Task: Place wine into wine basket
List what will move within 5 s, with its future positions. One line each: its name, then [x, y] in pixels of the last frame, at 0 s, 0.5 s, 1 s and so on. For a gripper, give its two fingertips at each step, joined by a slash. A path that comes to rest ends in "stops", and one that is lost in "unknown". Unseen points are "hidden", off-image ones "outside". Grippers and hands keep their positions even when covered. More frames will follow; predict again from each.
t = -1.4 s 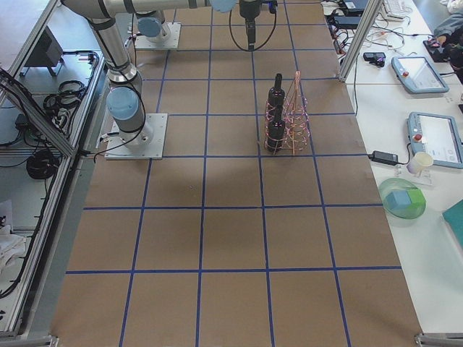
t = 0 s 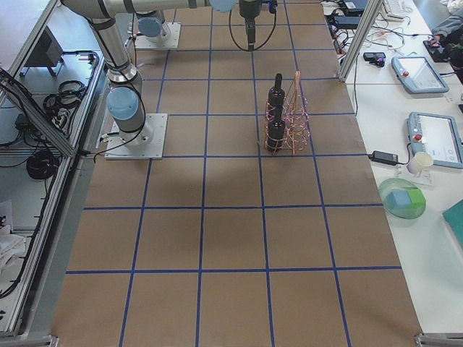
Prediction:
robot's right gripper: [249, 36]/[251, 50] [249, 36]/[251, 50] [249, 36]/[251, 50] [249, 36]/[251, 50] [249, 36]/[251, 50] [250, 36]/[252, 49] [258, 35]/[259, 49] [264, 37]/[263, 52] stops

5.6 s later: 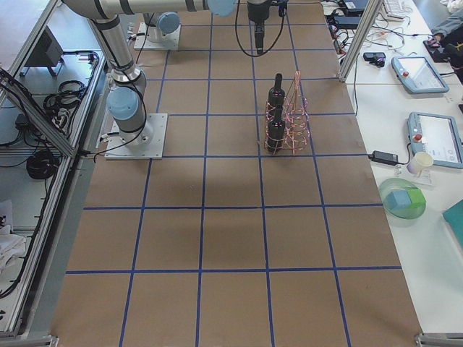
dark wine bottle: hidden hidden hidden hidden hidden [245, 29] [239, 35] [230, 44] [227, 46] stops
robot's left gripper: outside outside outside outside outside [249, 0]/[250, 3] [238, 15]/[239, 19] [231, 24]/[231, 27] [229, 27]/[229, 30] [227, 27]/[227, 32] [235, 12]/[235, 22]

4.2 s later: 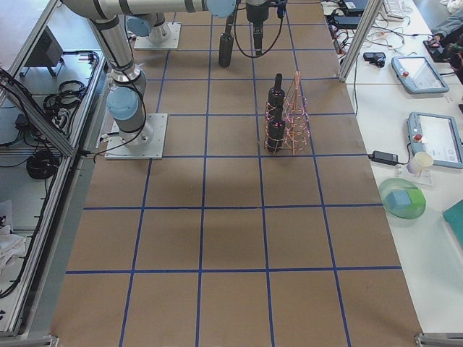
dark wine bottle: [226, 47] [225, 47] [224, 47] [224, 48] [224, 48] [224, 48] [224, 48] [224, 48] [230, 52] [240, 58] [249, 64]
robot's left gripper: [228, 27]/[228, 31] [228, 22]/[228, 31] outside/[244, 8] outside outside outside outside outside outside outside outside
robot's right gripper: [260, 40]/[259, 55] [260, 40]/[259, 55] [260, 40]/[259, 55] [254, 30]/[253, 44] [237, 17]/[236, 30] [227, 18]/[224, 29] [225, 22]/[223, 32] [225, 26]/[223, 35] [225, 29]/[224, 33] [236, 32]/[235, 36] [252, 44]/[252, 49]

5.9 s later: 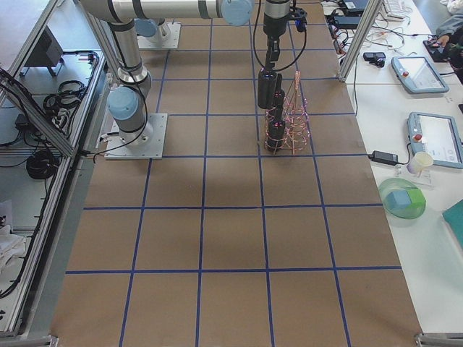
dark wine bottle: [266, 85] [278, 89] [280, 95] [280, 100] stops
robot's right gripper: [271, 61]/[272, 67] [284, 66]/[285, 71] [284, 73]/[287, 78] [285, 78]/[288, 83] [286, 87]/[289, 92] [285, 91]/[288, 97] [281, 73]/[288, 86] [263, 44]/[265, 60] [255, 34]/[255, 49] [255, 40]/[256, 54] [254, 40]/[255, 54]

